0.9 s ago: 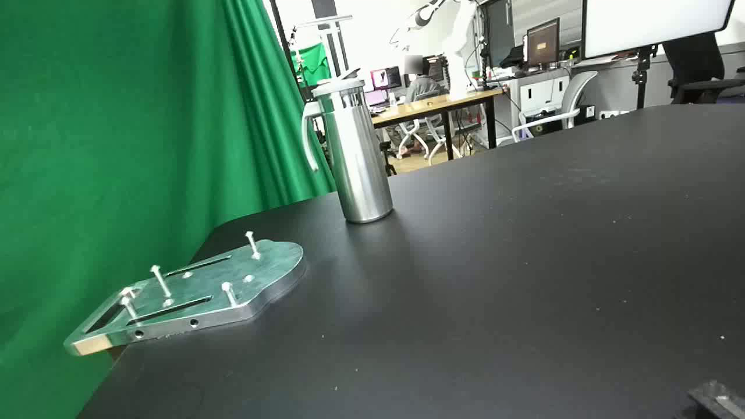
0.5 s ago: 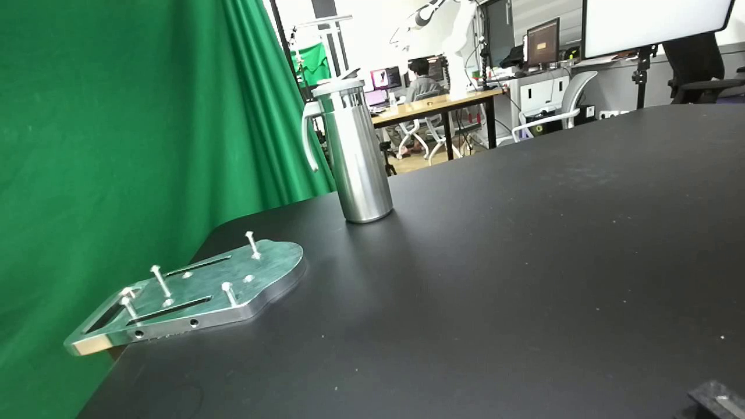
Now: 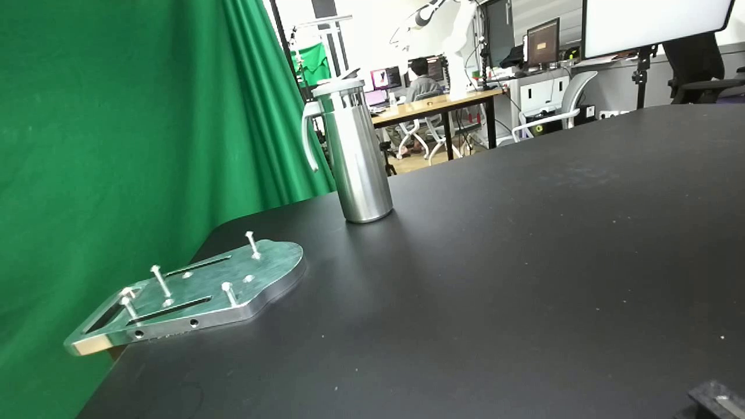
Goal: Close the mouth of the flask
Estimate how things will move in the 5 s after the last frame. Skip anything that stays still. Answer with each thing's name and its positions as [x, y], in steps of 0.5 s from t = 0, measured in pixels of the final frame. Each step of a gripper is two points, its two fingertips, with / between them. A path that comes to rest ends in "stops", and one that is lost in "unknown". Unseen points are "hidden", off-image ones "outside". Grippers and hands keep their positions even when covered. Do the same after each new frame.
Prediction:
black robot gripper: outside outside outside outside outside [356, 20]/[381, 15] [358, 28]/[371, 26] [357, 40]/[364, 38] [355, 51]/[362, 50] [353, 63]/[359, 62] [355, 73]/[362, 72]

